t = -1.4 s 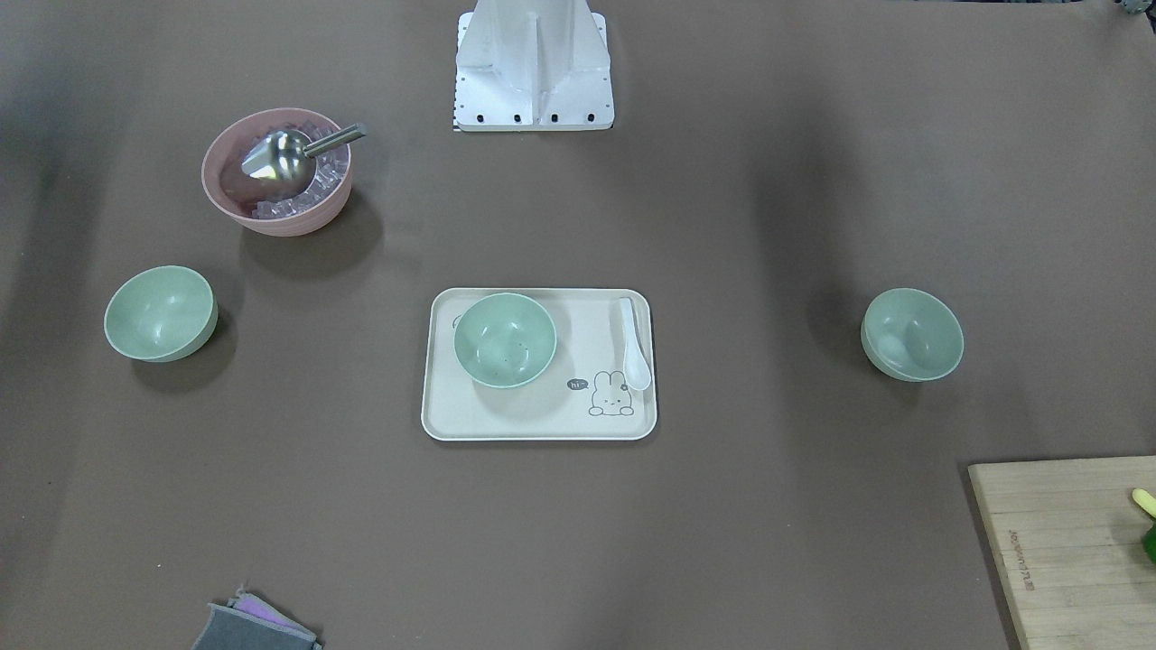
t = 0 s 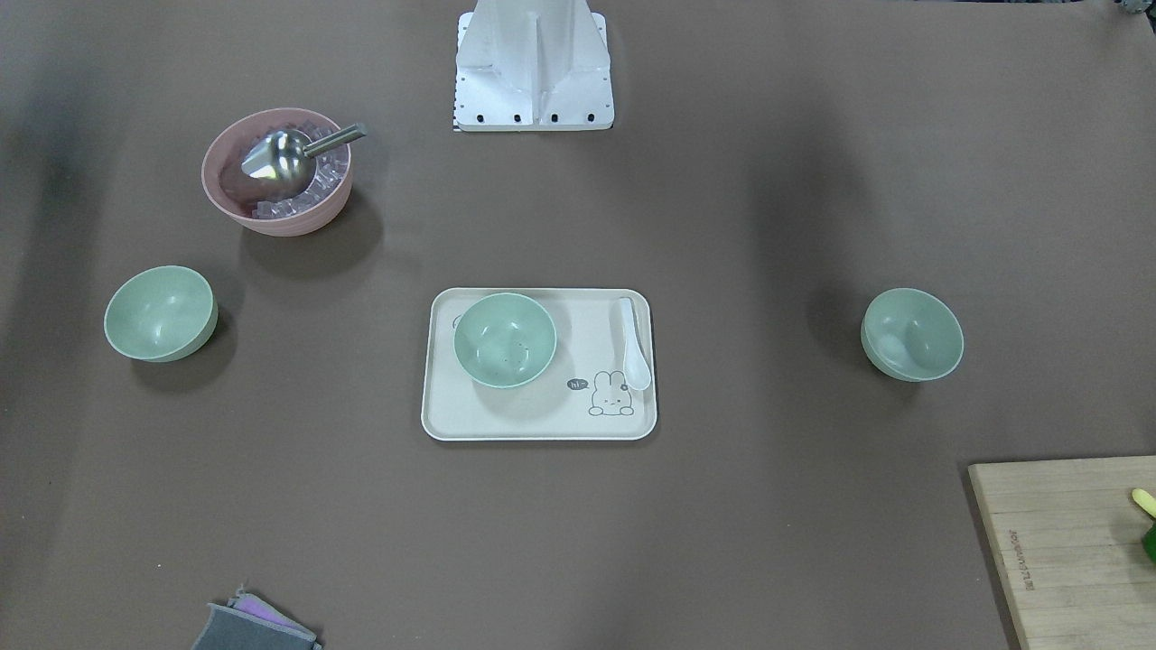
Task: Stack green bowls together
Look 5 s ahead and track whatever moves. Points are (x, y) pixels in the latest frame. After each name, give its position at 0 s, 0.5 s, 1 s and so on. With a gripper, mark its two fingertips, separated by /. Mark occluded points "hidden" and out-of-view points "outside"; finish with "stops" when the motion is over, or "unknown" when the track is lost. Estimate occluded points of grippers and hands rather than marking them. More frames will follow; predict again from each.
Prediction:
robot's left gripper: outside outside outside outside/(1102, 233) (1080, 276)/(1020, 273) (1035, 308)/(973, 308) (998, 333)/(939, 329) (984, 341)/(935, 334) (974, 341)/(937, 336) (961, 340)/(946, 338) (945, 331)/(943, 331)
robot's right gripper: outside outside outside outside (13, 282)/outside (28, 287)/outside stops

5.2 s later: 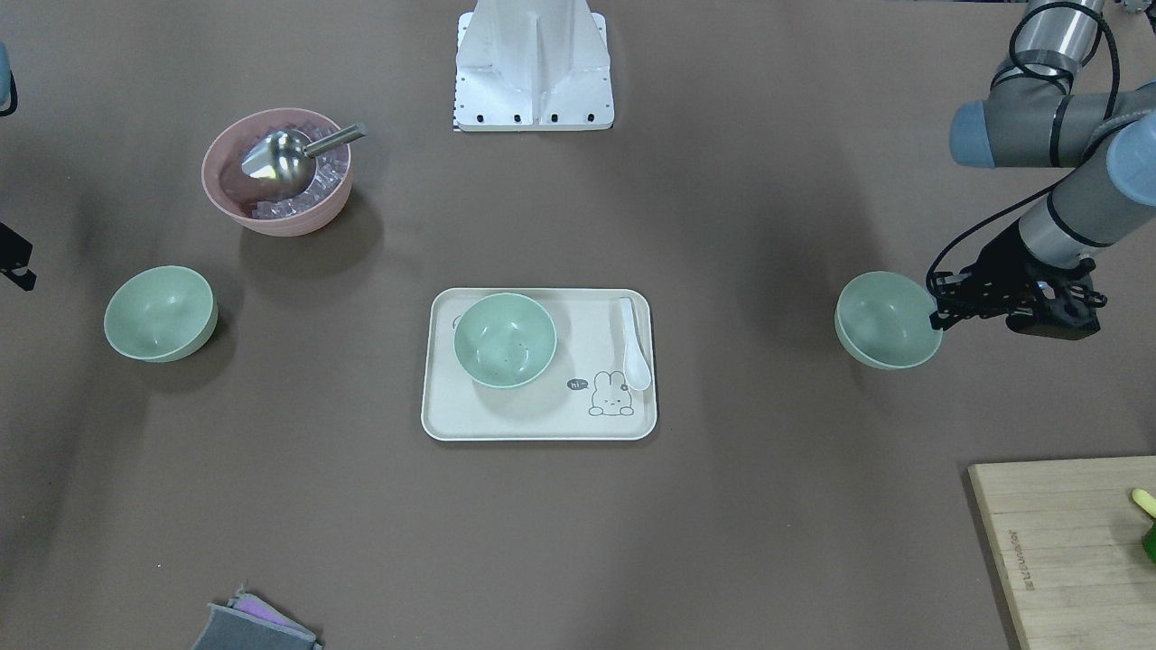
light green bowl: (889, 320) (787, 314) (685, 308) (592, 312) (532, 321) (508, 330) stops
robot's left gripper: (936, 325)/(934, 324) (853, 318)/(850, 318) (738, 301)/(736, 301) (643, 293)/(641, 294) (578, 301)/(576, 301) (557, 312)/(555, 313) stops

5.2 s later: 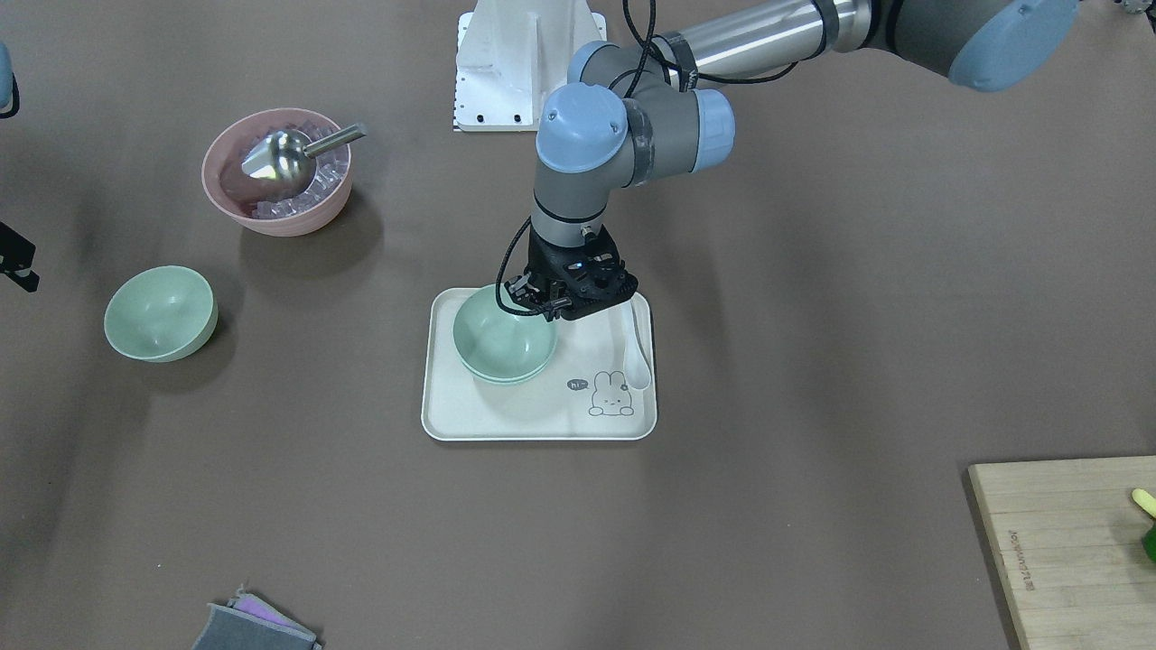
robot's left gripper: (553, 314)/(551, 315) (550, 314)/(548, 315) (563, 302)/(523, 313) (639, 274)/(577, 281) (819, 268)/(755, 265) (992, 270)/(925, 256) (1038, 266)/(970, 251) stops
robot's right gripper: (33, 289)/outside (33, 289)/outside (33, 290)/outside (35, 289)/outside (46, 288)/outside (96, 289)/(23, 296) (137, 307)/(73, 310) (143, 327)/(91, 331) (144, 326)/(107, 329) (137, 324)/(117, 326) (128, 325)/(125, 325)

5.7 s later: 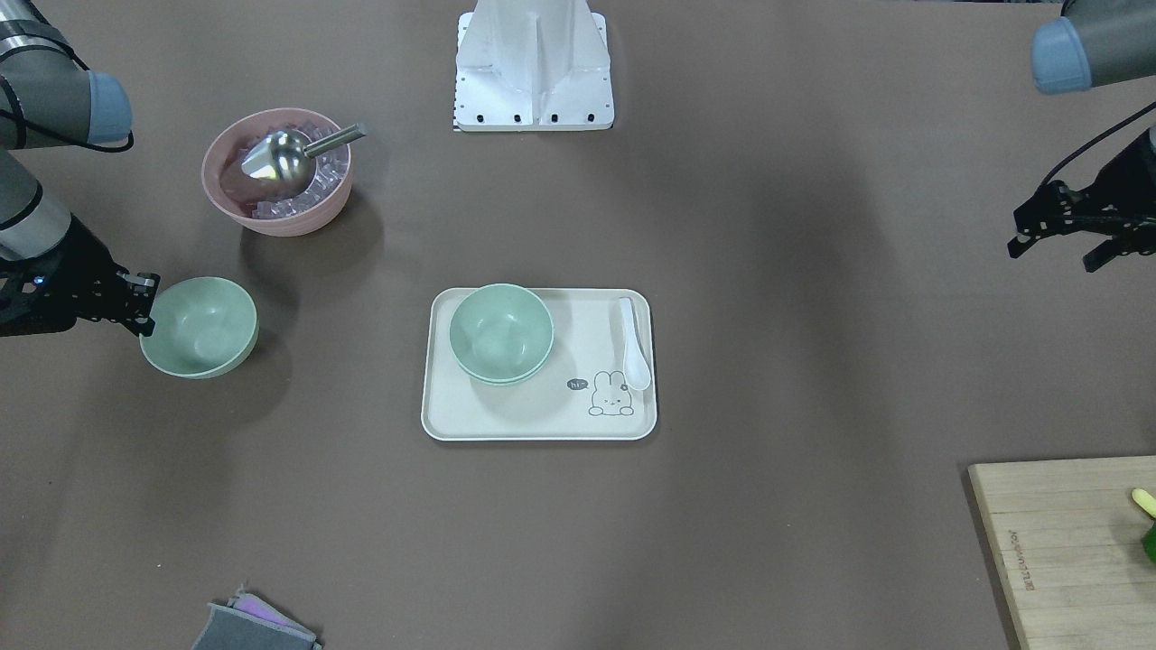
light green bowl: (199, 327) (254, 335) (310, 342) (382, 331) (455, 320) (491, 319) (499, 322) stops
robot's left gripper: (1086, 266)/(1015, 252) outside/(1146, 234) outside outside outside stops
robot's right gripper: (151, 334)/(149, 334) (189, 342)/(186, 342) (263, 340)/(260, 340) (352, 321)/(349, 320) (418, 308)/(415, 308) (449, 310)/(446, 309) (453, 315)/(450, 315) stops

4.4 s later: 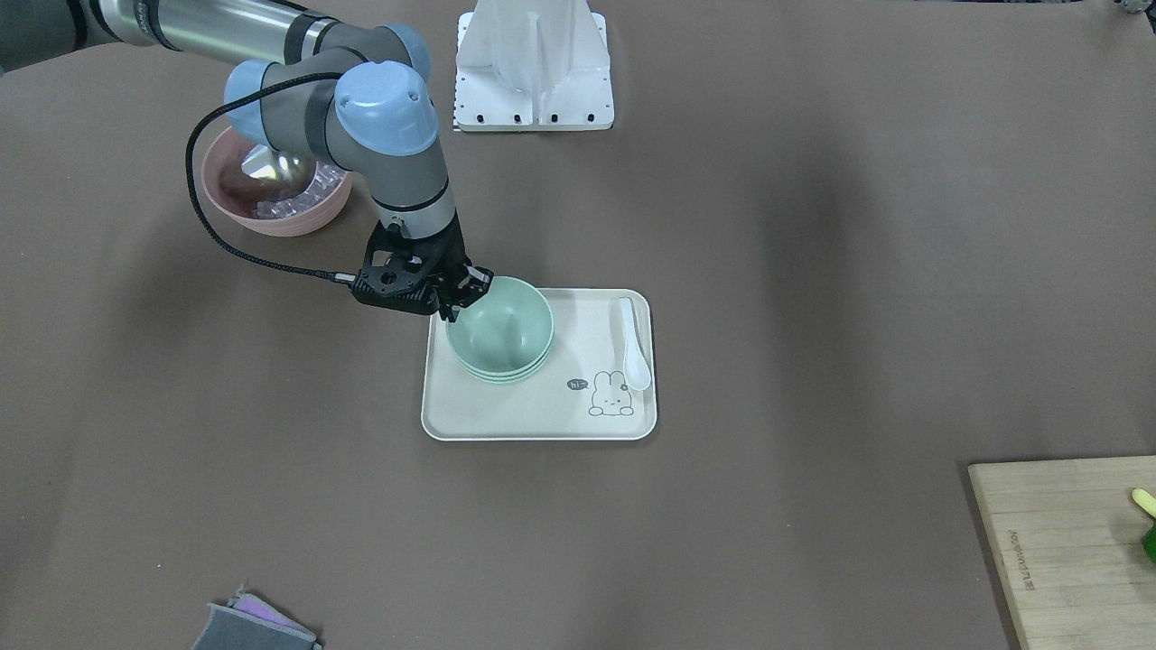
robot's right gripper: (453, 319)/(451, 319) (455, 319)/(452, 318) (456, 318)/(453, 317) (469, 323)/(439, 319) (485, 319)/(419, 312) (428, 335)/(357, 329) (231, 353)/(149, 356) (14, 311)/outside outside outside outside

